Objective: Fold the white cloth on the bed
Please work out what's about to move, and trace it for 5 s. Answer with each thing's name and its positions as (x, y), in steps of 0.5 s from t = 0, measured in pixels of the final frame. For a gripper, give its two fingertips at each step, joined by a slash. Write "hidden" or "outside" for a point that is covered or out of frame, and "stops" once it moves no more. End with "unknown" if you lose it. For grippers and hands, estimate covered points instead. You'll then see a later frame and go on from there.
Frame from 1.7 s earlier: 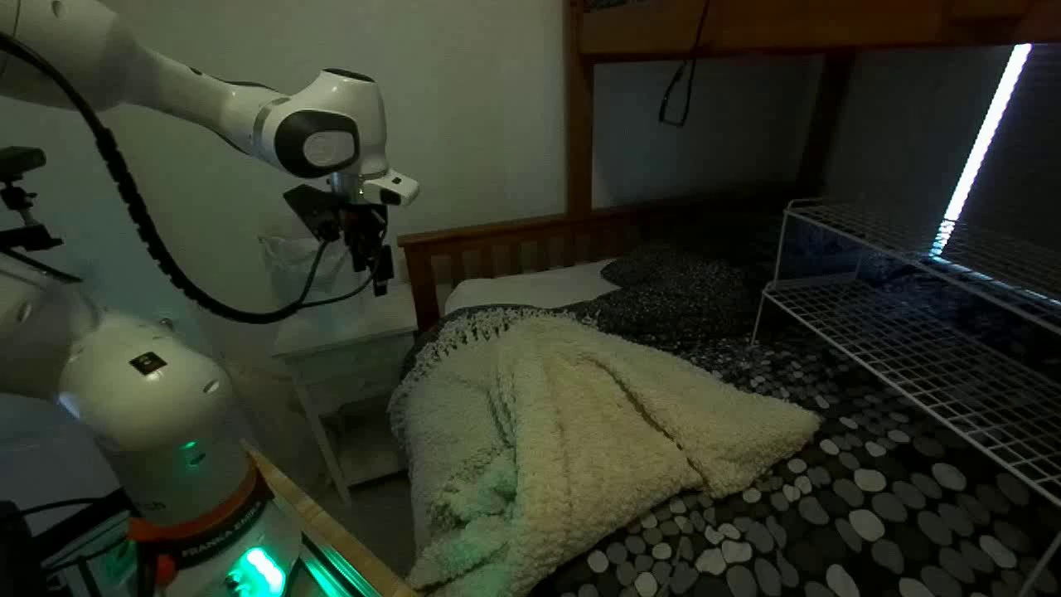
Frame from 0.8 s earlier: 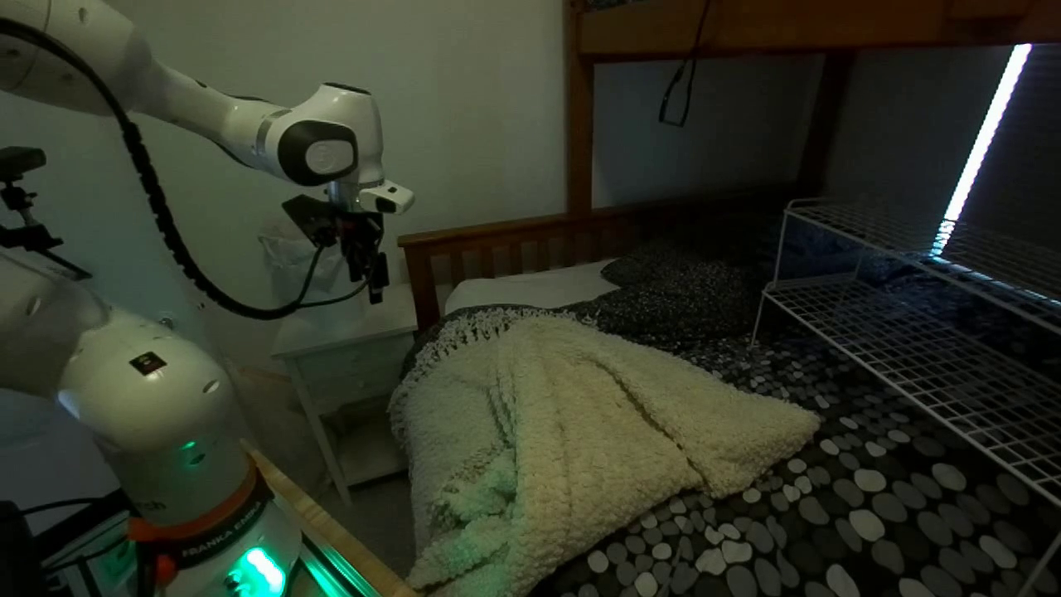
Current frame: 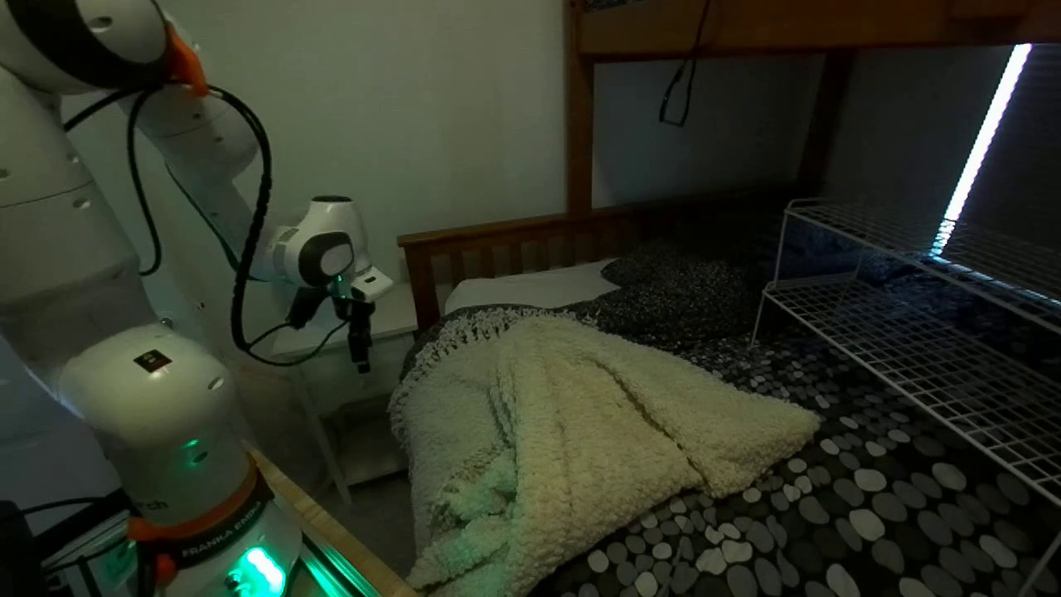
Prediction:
gripper: (366, 371)/(367, 348) (365, 383)/(366, 361) (366, 383)/(366, 361) (359, 402)/(356, 382) (388, 417)/(386, 399) (392, 423)/(389, 405) (397, 426)/(394, 407) (406, 434)/(399, 415) (416, 427)/(412, 418) (414, 423)/(414, 423) (397, 429)/(396, 428)

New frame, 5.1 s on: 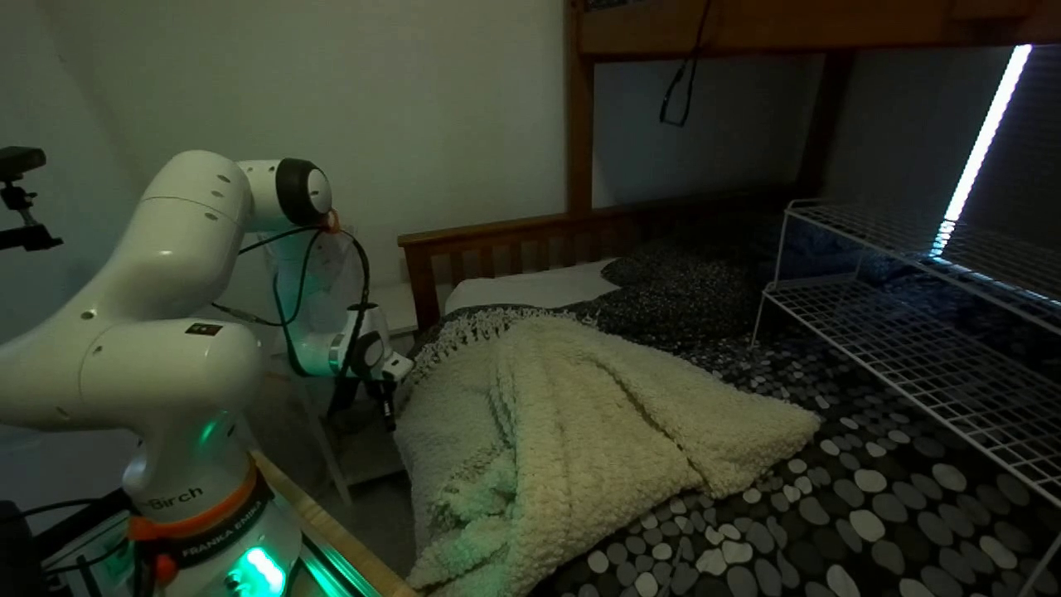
gripper: (392, 429)/(392, 428) (385, 421)/(385, 420) (399, 369)/(399, 369) (433, 330)/(433, 329) (433, 330)/(433, 329) (446, 339)/(446, 338) (474, 328)/(475, 327) (495, 252)/(496, 252) (499, 238)/(499, 237) (507, 239)/(508, 238) (597, 263)/(598, 262)

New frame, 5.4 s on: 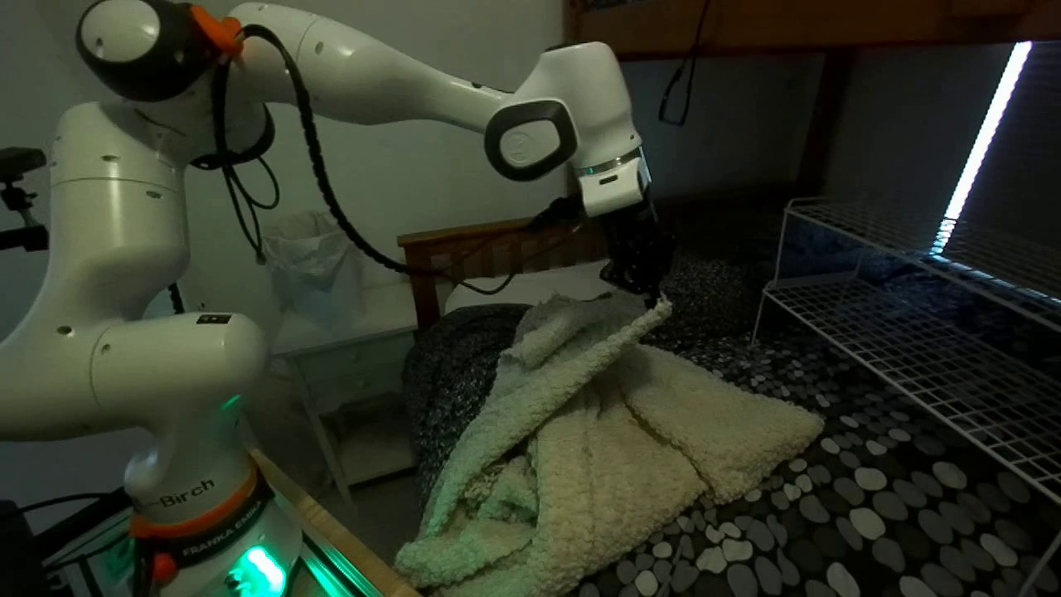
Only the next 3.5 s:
gripper: (653, 312)/(654, 311) (707, 350)/(708, 350) (759, 381)/(760, 381) (786, 384)/(787, 383) (763, 397)/(766, 396) (722, 378)/(740, 366) (617, 313)/(644, 295) (506, 269)/(525, 256)

